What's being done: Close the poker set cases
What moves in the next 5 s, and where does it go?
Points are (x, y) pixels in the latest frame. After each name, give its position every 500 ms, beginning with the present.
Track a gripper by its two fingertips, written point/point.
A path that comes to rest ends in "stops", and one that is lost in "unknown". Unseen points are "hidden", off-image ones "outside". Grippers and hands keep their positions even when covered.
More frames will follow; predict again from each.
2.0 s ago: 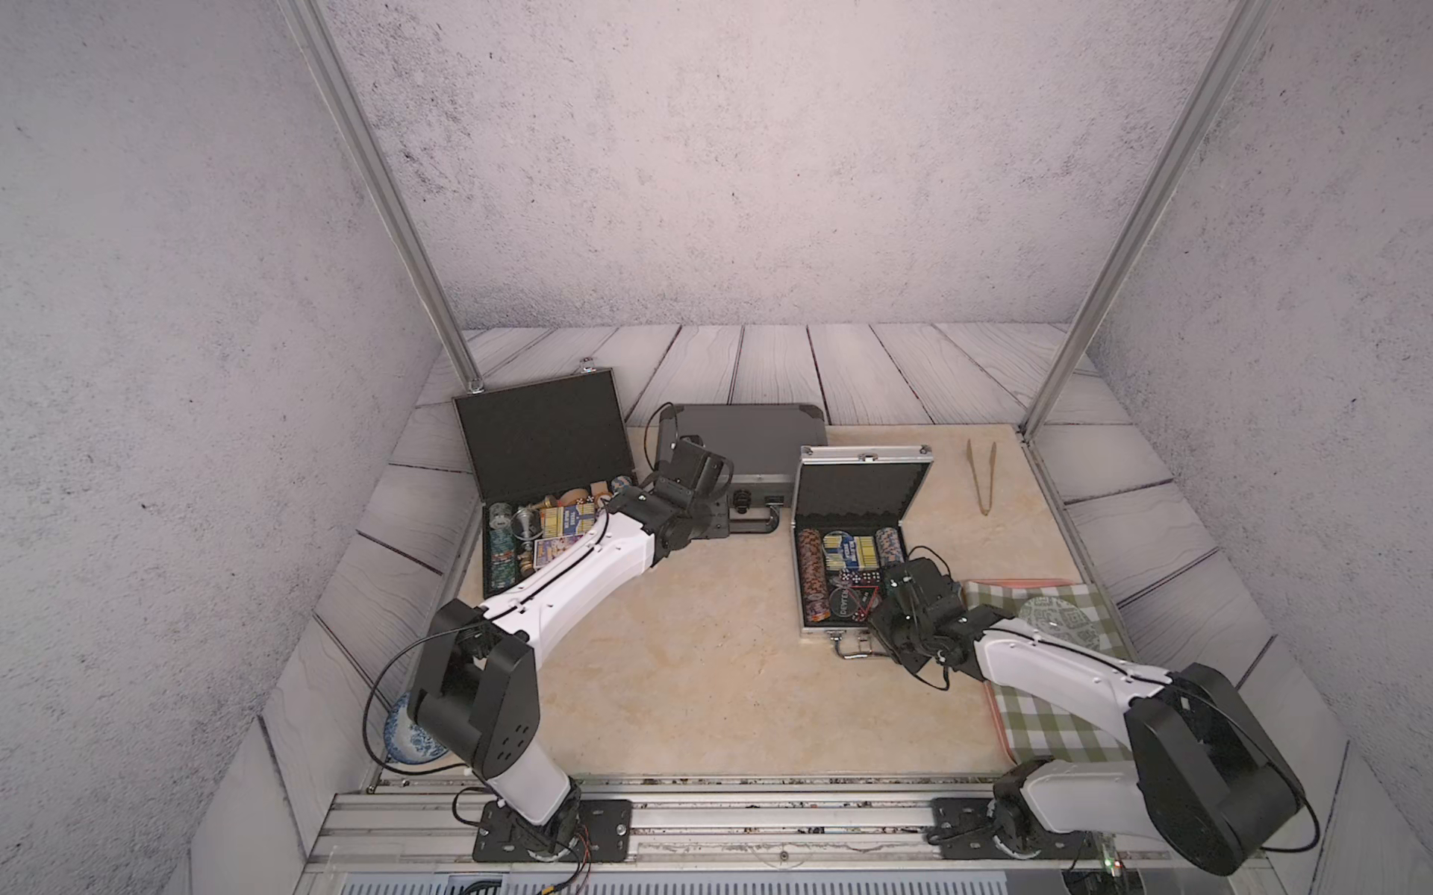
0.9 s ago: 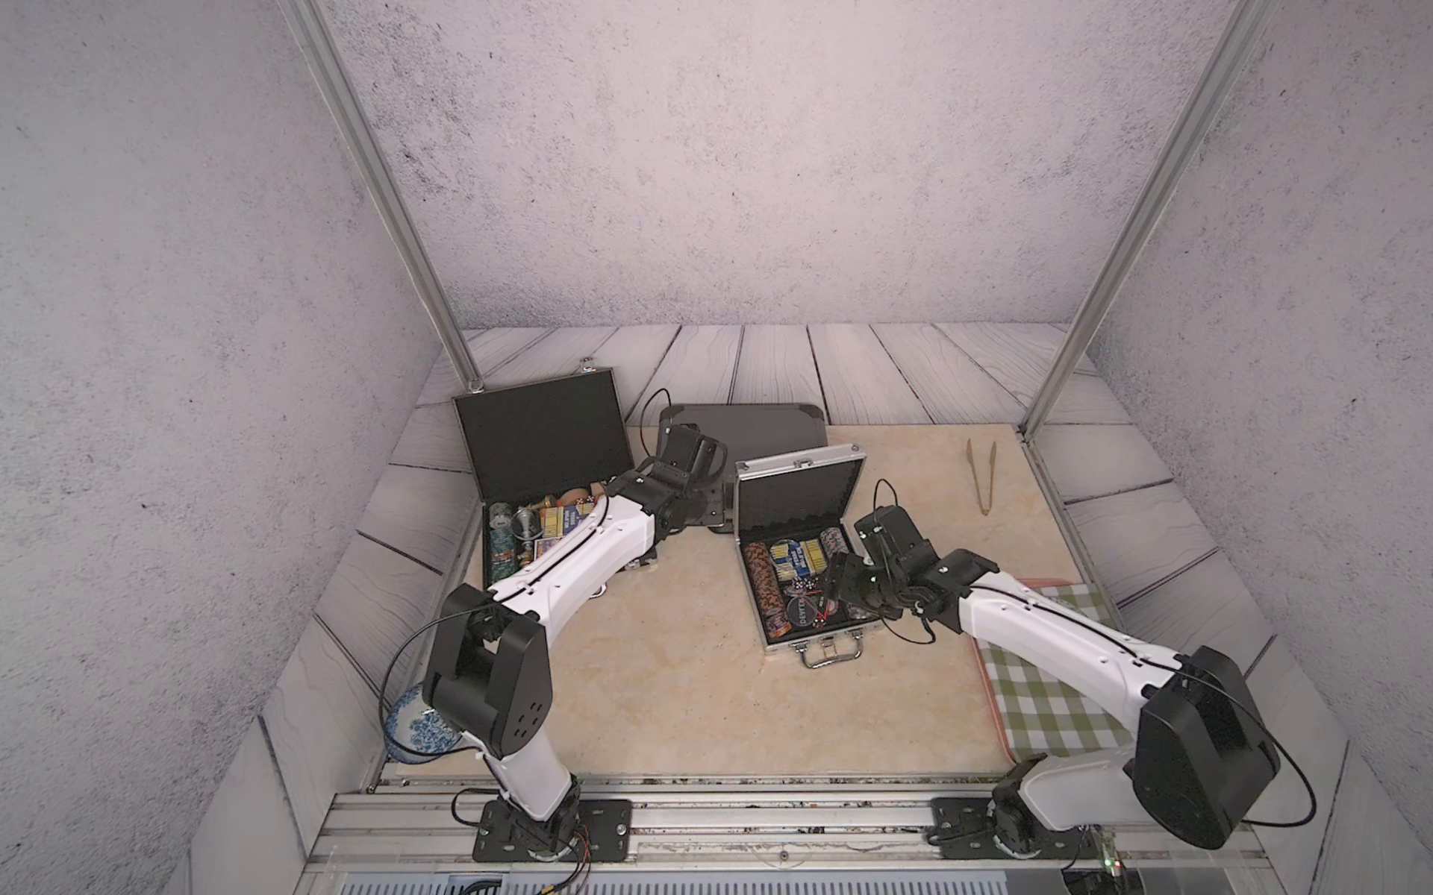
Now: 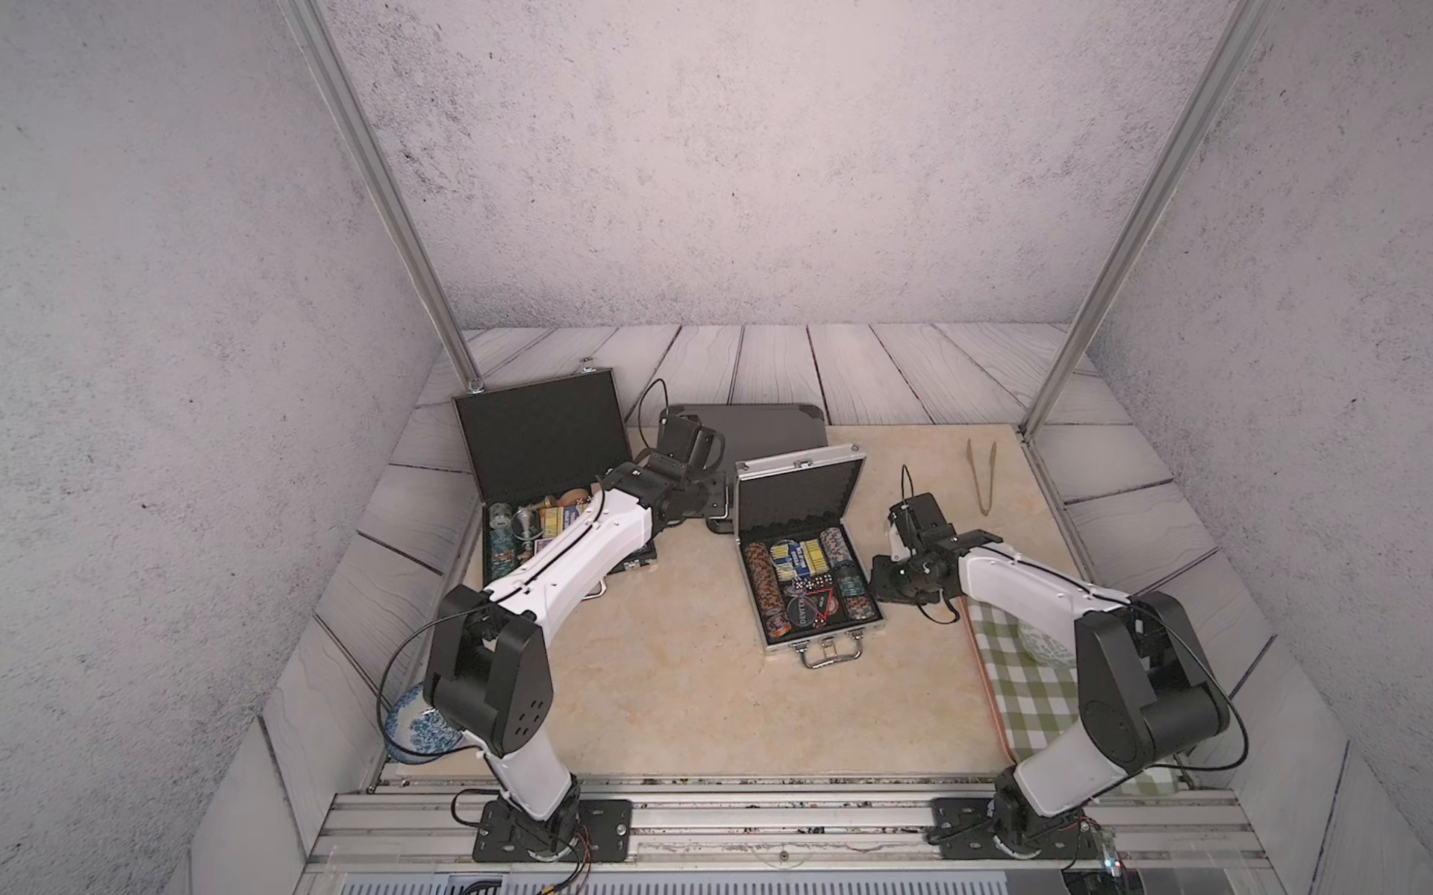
small silver poker case: (806, 553) (806, 553) (805, 554) (803, 557) (802, 559) (802, 563) (802, 567) (803, 579) (806, 589) stops
robot's left gripper: (690, 494)/(722, 493) (685, 497)/(717, 495) (686, 498)/(718, 496) (687, 495)/(719, 493) (686, 475)/(716, 471) (713, 467)/(740, 460) (715, 477)/(742, 469) (712, 483)/(738, 476) (704, 478)/(731, 471) (701, 485)/(729, 478) (713, 496)/(740, 491)
robot's right gripper: (870, 587)/(888, 590) (869, 597)/(881, 598) (867, 601)/(875, 604) (859, 612)/(870, 618) (869, 611)/(890, 619) (882, 551)/(896, 559) (863, 506)/(871, 517) (859, 524)/(867, 535) (867, 556)/(875, 568) (868, 582)/(877, 594) (868, 594)/(878, 606)

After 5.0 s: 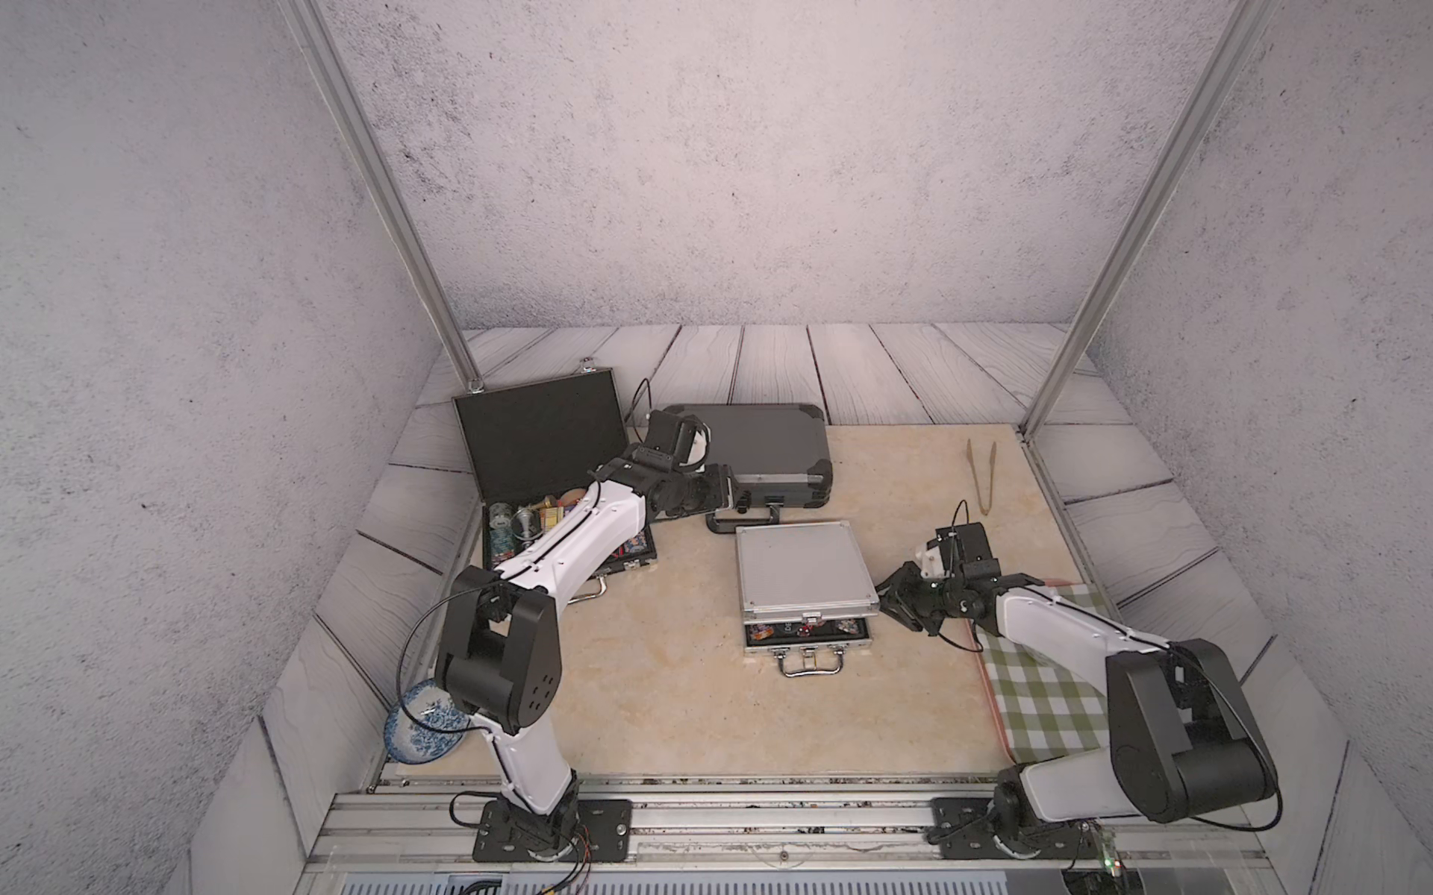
robot's left gripper: (713, 496)/(740, 491) (715, 497)/(743, 492) (745, 530)/(771, 529) (750, 582)/(778, 584) (755, 603)/(785, 606) (778, 624)/(811, 627) (772, 646)/(807, 647) (735, 644)/(775, 644) stops
robot's right gripper: (868, 594)/(878, 606) (869, 604)/(881, 616) (887, 584)/(900, 593) (830, 587)/(843, 590) (816, 593)/(827, 596) (819, 588)/(829, 593) (820, 587)/(830, 592) (842, 592)/(857, 598) (862, 608)/(881, 616) (848, 596)/(862, 602) (848, 592)/(862, 599)

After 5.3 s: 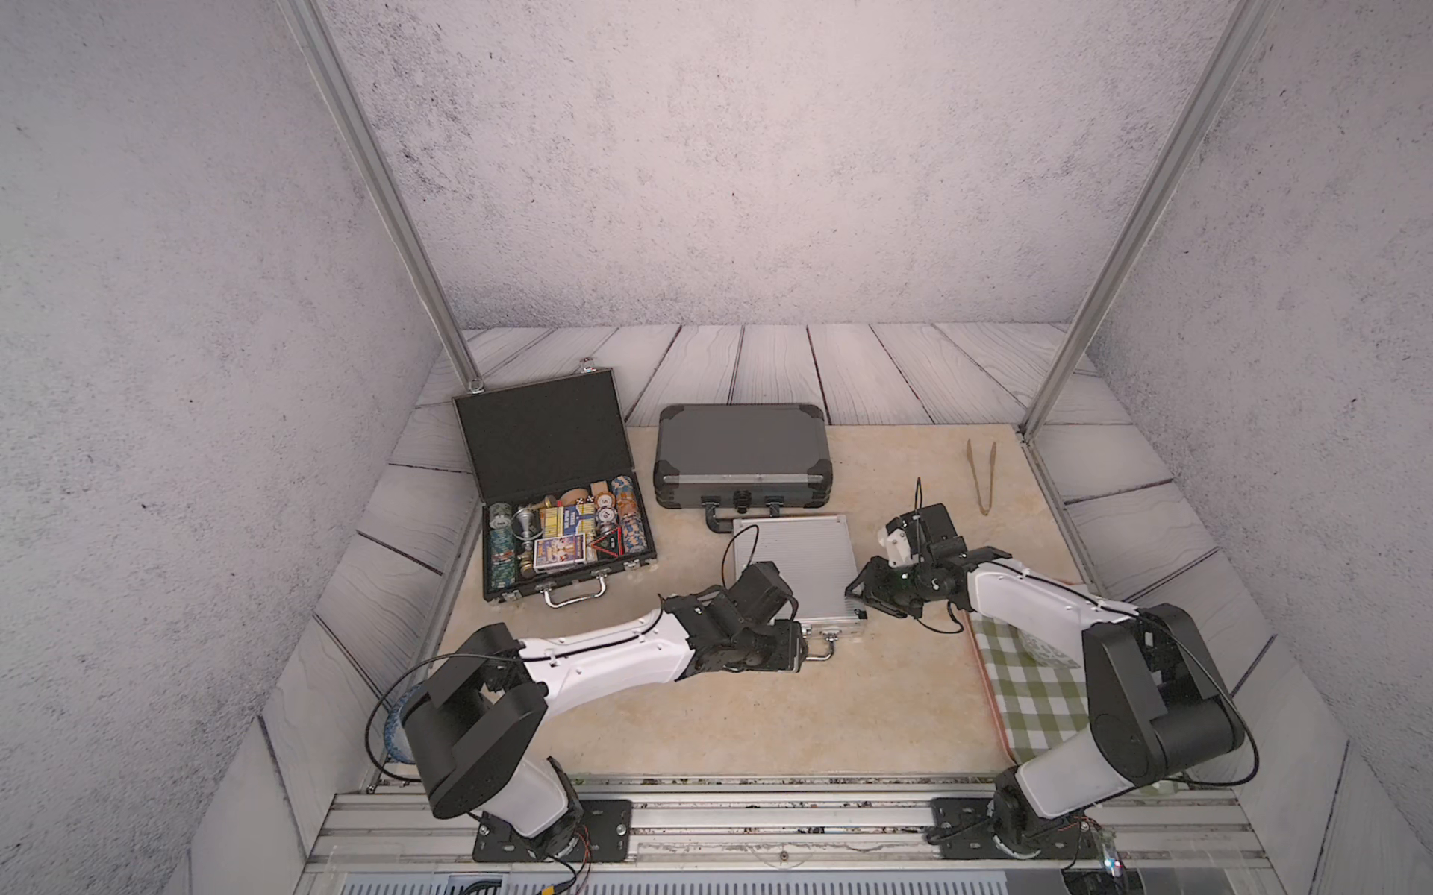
robot's left gripper: (775, 649)/(804, 650) (790, 646)/(825, 646) (788, 646)/(825, 649) (793, 647)/(828, 652) (802, 647)/(832, 651) (803, 625)/(834, 627) (750, 651)/(787, 654) (781, 653)/(812, 653) (792, 645)/(821, 644) (794, 644)/(825, 646) (793, 652)/(826, 656)

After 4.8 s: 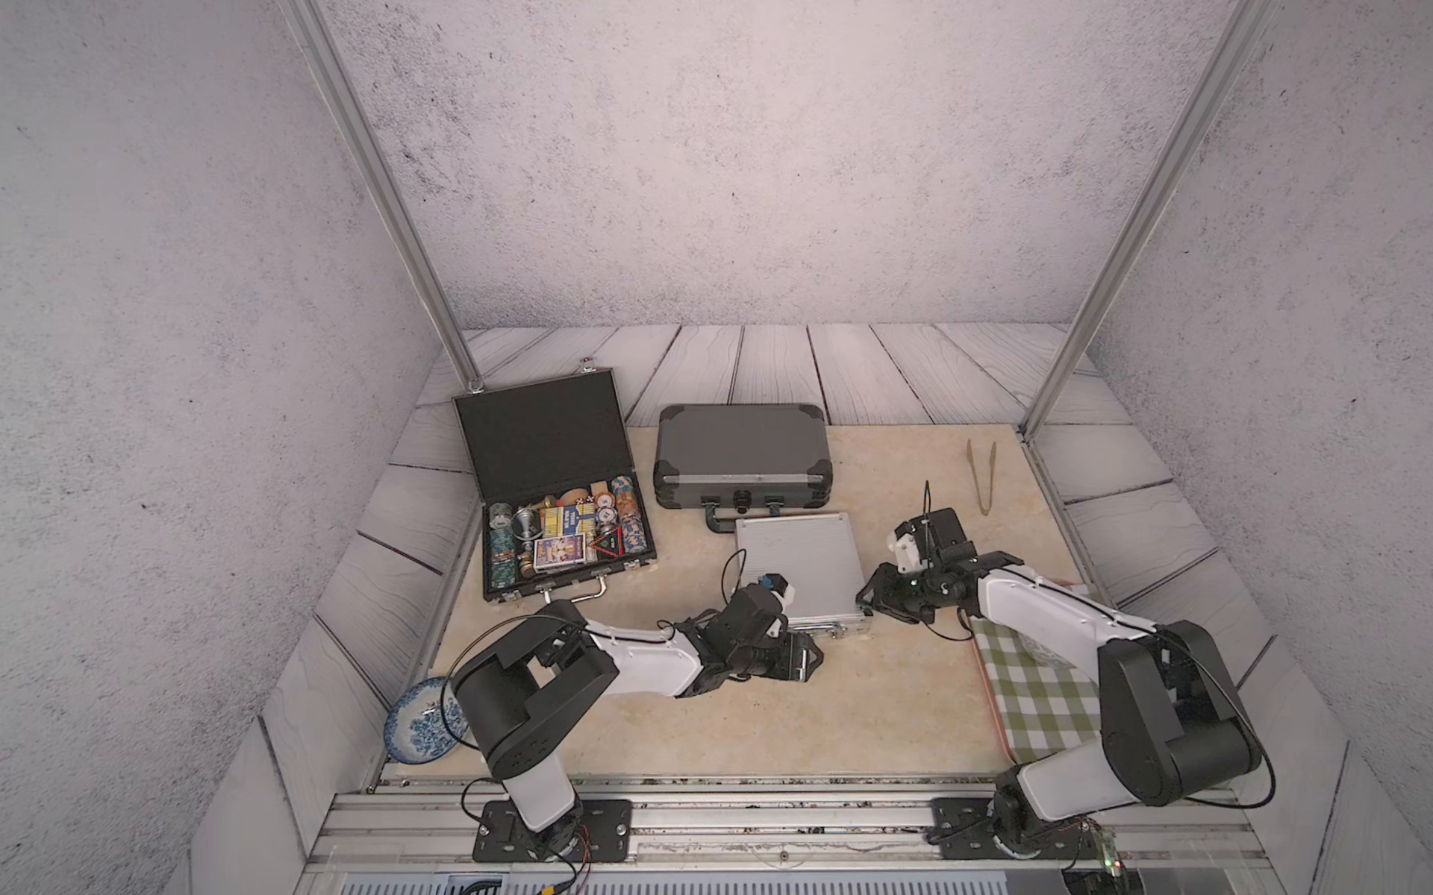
robot's left gripper: (787, 651)/(820, 654) (794, 651)/(827, 656) (801, 648)/(836, 653) (796, 646)/(832, 650) (794, 644)/(833, 650) (799, 644)/(838, 647) (803, 642)/(838, 642) (802, 642)/(834, 638) (806, 636)/(836, 631) stops

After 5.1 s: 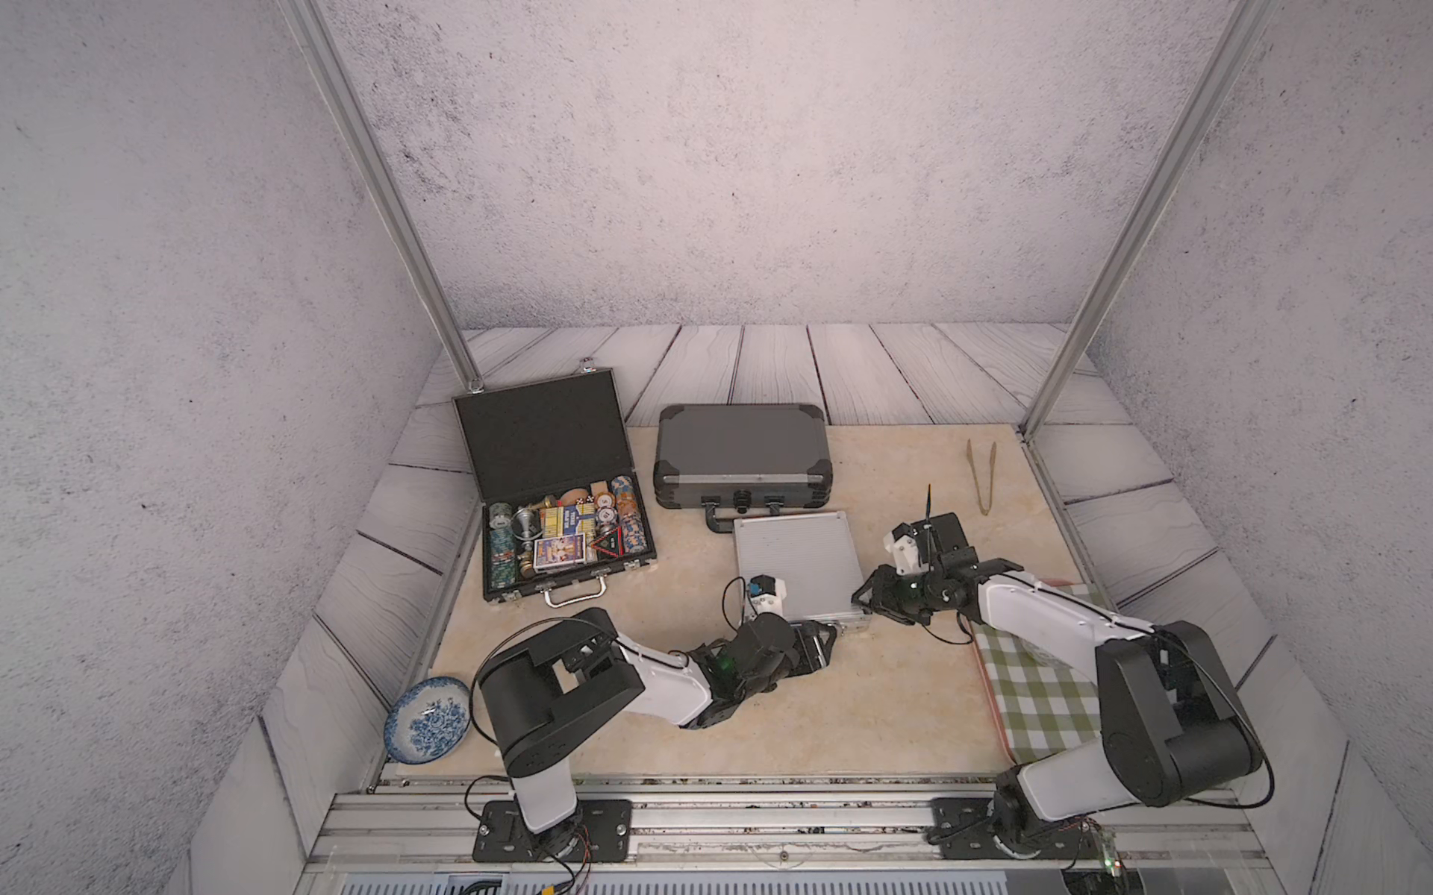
robot's left gripper: (803, 633)/(831, 626) (805, 632)/(832, 623) (805, 631)/(833, 622) (807, 628)/(835, 619) (816, 598)/(842, 589) (794, 593)/(834, 591) (783, 652)/(837, 659) (791, 647)/(844, 645) (801, 642)/(853, 634) stops

